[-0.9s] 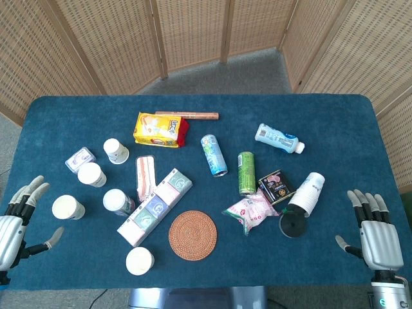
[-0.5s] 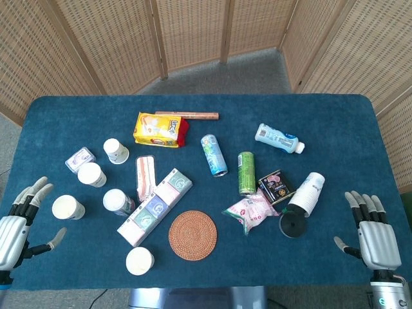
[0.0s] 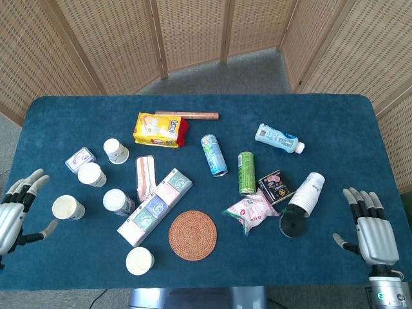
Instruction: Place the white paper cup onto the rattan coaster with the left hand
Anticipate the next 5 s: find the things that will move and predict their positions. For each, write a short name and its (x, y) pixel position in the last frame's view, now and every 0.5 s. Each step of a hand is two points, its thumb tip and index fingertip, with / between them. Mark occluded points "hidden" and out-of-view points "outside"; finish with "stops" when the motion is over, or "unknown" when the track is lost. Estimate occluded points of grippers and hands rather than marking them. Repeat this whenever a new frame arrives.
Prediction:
white paper cup: (92, 174) (92, 174) (92, 174) (92, 174) (92, 174) (92, 174) (92, 175) (92, 173) (109, 171) (138, 184) (170, 214)
left robot hand: (57, 221)/(49, 177) (66, 202)/(63, 162) (70, 193)/(69, 156) (79, 190)/(79, 156) (90, 189)/(88, 158) (93, 188)/(91, 158) (91, 186)/(94, 162) (90, 182)/(95, 160) (106, 182)/(113, 157) (131, 195)/(145, 168) (157, 223)/(179, 199)
right robot hand: (334, 234)/(344, 190) (342, 235)/(354, 190) (346, 234)/(360, 190) (350, 234)/(366, 190) (355, 235)/(371, 192) (358, 237)/(376, 193) (358, 237)/(376, 194) (354, 237)/(371, 193) (354, 237)/(372, 194) (357, 240)/(375, 197) (362, 244)/(382, 201)

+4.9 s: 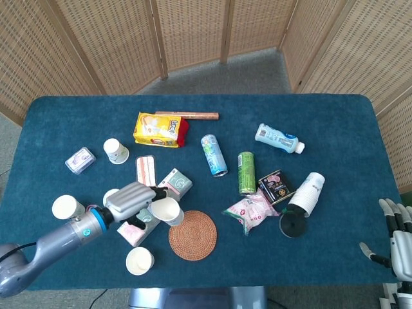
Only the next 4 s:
white paper cup: (167, 211) (178, 223) (186, 230) (191, 231) stops
left robot hand: (154, 221)/(176, 196) (168, 230)/(189, 210) (177, 237)/(198, 220) (183, 238)/(203, 222) (184, 238)/(207, 220) (184, 239)/(209, 217) (181, 235)/(205, 207) (154, 220)/(168, 183) (108, 204)/(108, 162)
right robot hand: (361, 244)/(380, 200) (366, 246)/(388, 203) (371, 248)/(394, 205) (374, 249)/(399, 207) (376, 250)/(401, 208) (377, 251)/(403, 209) (376, 249)/(401, 207) (367, 242)/(389, 199) (355, 234)/(373, 191)

